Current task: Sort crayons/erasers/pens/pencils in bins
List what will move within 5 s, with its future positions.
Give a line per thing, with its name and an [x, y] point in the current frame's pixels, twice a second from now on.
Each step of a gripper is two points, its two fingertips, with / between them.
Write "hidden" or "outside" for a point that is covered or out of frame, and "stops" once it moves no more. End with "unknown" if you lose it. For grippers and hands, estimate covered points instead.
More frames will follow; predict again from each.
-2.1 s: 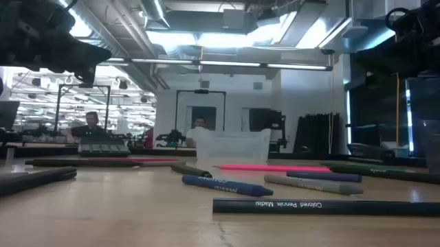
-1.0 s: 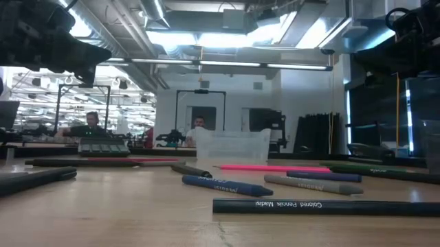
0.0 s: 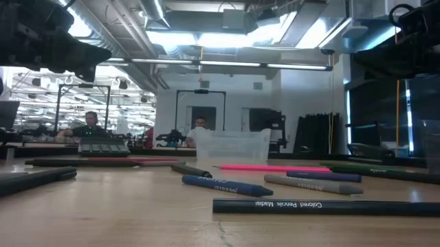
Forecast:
red colored pencil: [133, 159] [133, 159] [133, 159] [133, 159] [133, 159] [133, 159] [133, 159] [133, 159] [138, 158] [161, 149] [206, 113]
robot's left gripper: [110, 54]/[110, 54] [111, 41]/[111, 41] [110, 25]/[110, 25] [96, 15]/[96, 15] [131, 68]/[131, 68] [156, 92]/[157, 90] [148, 143]/[148, 144] [138, 167]/[138, 169] [137, 169]/[137, 169] [160, 150]/[160, 150] [215, 103]/[215, 103]
robot's right gripper: [360, 54]/[356, 56] [364, 16]/[360, 20] [342, 61]/[340, 65] [332, 77]/[332, 80] [321, 72]/[324, 76] [303, 58]/[309, 63] [286, 91]/[290, 96] [278, 82]/[280, 89] [281, 88]/[283, 96] [281, 89]/[284, 94] [278, 85]/[281, 84]

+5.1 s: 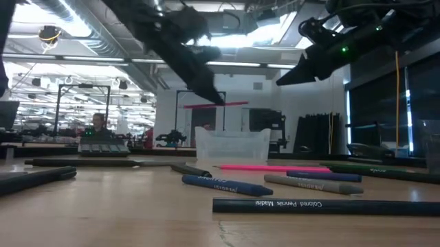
red colored pencil: [216, 105] [227, 128] [211, 130] [198, 144] [195, 155] [195, 156] [195, 156] [194, 156] [191, 156] [185, 153] [180, 144]
robot's left gripper: [224, 105]/[224, 105] [235, 131]/[236, 131] [235, 118]/[238, 121] [238, 82]/[241, 85] [217, 60]/[219, 62] [184, 118]/[186, 118] [183, 148]/[184, 149] [179, 158]/[181, 160] [177, 161]/[178, 162] [176, 160]/[176, 160] [175, 129]/[175, 129]
robot's right gripper: [277, 82]/[280, 82] [277, 84]/[281, 85] [277, 83]/[282, 90] [278, 82]/[282, 91] [282, 84]/[287, 94] stops

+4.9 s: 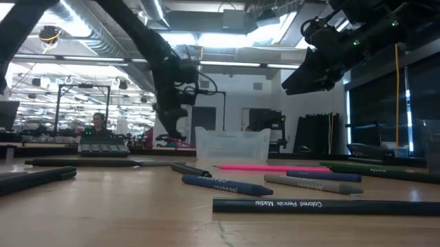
red colored pencil: [179, 143] [184, 150] [189, 156] [189, 156] [189, 156] [183, 156] [181, 156] [186, 124] [243, 104] [227, 132] [238, 155]
clear plastic bin: [232, 145] [232, 145] [232, 145] [233, 145] [234, 145] [235, 145] [241, 145] stops
robot's left gripper: [174, 137]/[174, 137] [191, 103]/[191, 103] [182, 130]/[184, 131] [176, 157]/[179, 158] [183, 146]/[186, 148] [177, 160]/[180, 162] [172, 162]/[173, 162] [184, 124]/[184, 124] [237, 107]/[237, 107] [218, 134]/[219, 135] [241, 108]/[242, 108]
robot's right gripper: [282, 85]/[286, 92] [282, 85]/[286, 92] [283, 84]/[286, 92] [282, 84]/[286, 91] [282, 84]/[285, 91] [282, 84]/[286, 91] [283, 85]/[286, 92] [283, 86]/[287, 93] [277, 75]/[280, 82] [287, 93]/[288, 96] [292, 98]/[294, 98]

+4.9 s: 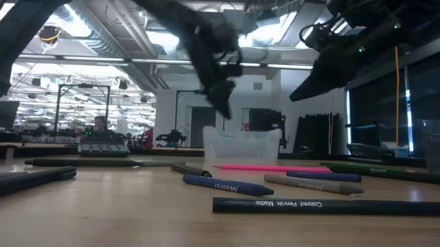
pink colored pencil: [272, 168] [272, 168] [272, 168] [261, 167] [255, 128] [240, 124] [237, 156] stops
green colored pencil: [362, 167] [362, 167] [362, 167] [362, 167] [362, 167] [362, 167] [362, 167] [362, 167] [362, 167] [335, 167] [316, 167]
robot's left gripper: [229, 117]/[231, 118] [255, 134]/[256, 134] [240, 175]/[239, 176] [227, 178]/[227, 178] [238, 125]/[238, 125] [223, 128]/[223, 128] [226, 122]/[229, 123] [310, 113]/[312, 114] [341, 143]/[345, 144] [326, 163]/[329, 165] [305, 146]/[307, 147]
robot's right gripper: [290, 97]/[291, 99] [300, 98]/[303, 97] [296, 94]/[299, 93] [303, 99]/[304, 99] [328, 92]/[323, 91] [350, 92]/[345, 94] [381, 95]/[373, 99] [406, 91]/[397, 97] [421, 90]/[411, 96] [409, 91]/[402, 96] [408, 93]/[400, 97]

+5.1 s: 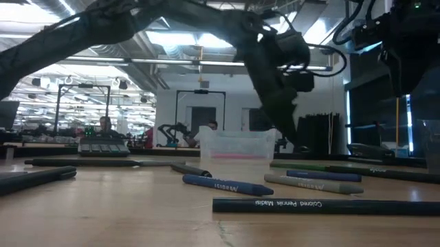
green colored pencil: [313, 167] [316, 167] [316, 167] [312, 167] [294, 142] [275, 117] [256, 108] [234, 138] [237, 154] stops
robot's left gripper: [295, 143]/[297, 144] [286, 169]/[284, 171] [300, 154]/[300, 156] [286, 171]/[285, 172] [277, 167]/[277, 167] [260, 118]/[260, 118] [241, 109]/[241, 109] [222, 141]/[222, 141] [217, 122]/[219, 122] [193, 116]/[195, 117] [207, 101]/[208, 99]
robot's right gripper: [410, 95]/[402, 98] [408, 94]/[400, 98] [407, 94]/[399, 98] [407, 94]/[399, 98] [387, 96]/[384, 95] [375, 79]/[378, 80] [371, 86]/[375, 86] [369, 86]/[374, 85] [362, 83]/[367, 82] [358, 91]/[363, 90] [329, 67]/[330, 73]

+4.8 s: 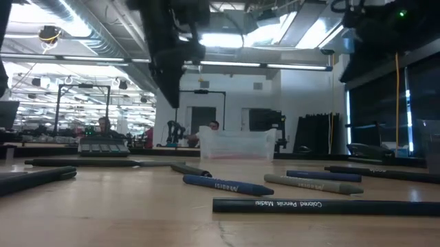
dark blue colored pencil: [333, 207] [333, 207] [333, 207] [333, 207] [332, 206] [328, 204] [292, 161] [253, 113] [244, 111] [238, 131] [236, 152]
robot's left gripper: [176, 108]/[178, 108] [211, 117]/[210, 116] [245, 95]/[244, 93] [339, 141]/[346, 140] [331, 199]/[343, 204] [290, 215]/[292, 216] [298, 175]/[298, 175] [251, 99]/[251, 99] [227, 109]/[227, 109] [228, 126]/[228, 126] [222, 130]/[224, 132]
robot's right gripper: [342, 81]/[346, 82] [318, 66]/[317, 72] [310, 75]/[305, 78] [343, 91]/[334, 93] [360, 89]/[345, 91] [360, 89]/[345, 90] [367, 97]/[354, 96] [356, 90]/[346, 90] [342, 82]/[336, 78] [331, 85]/[332, 83] [334, 84]/[334, 87]

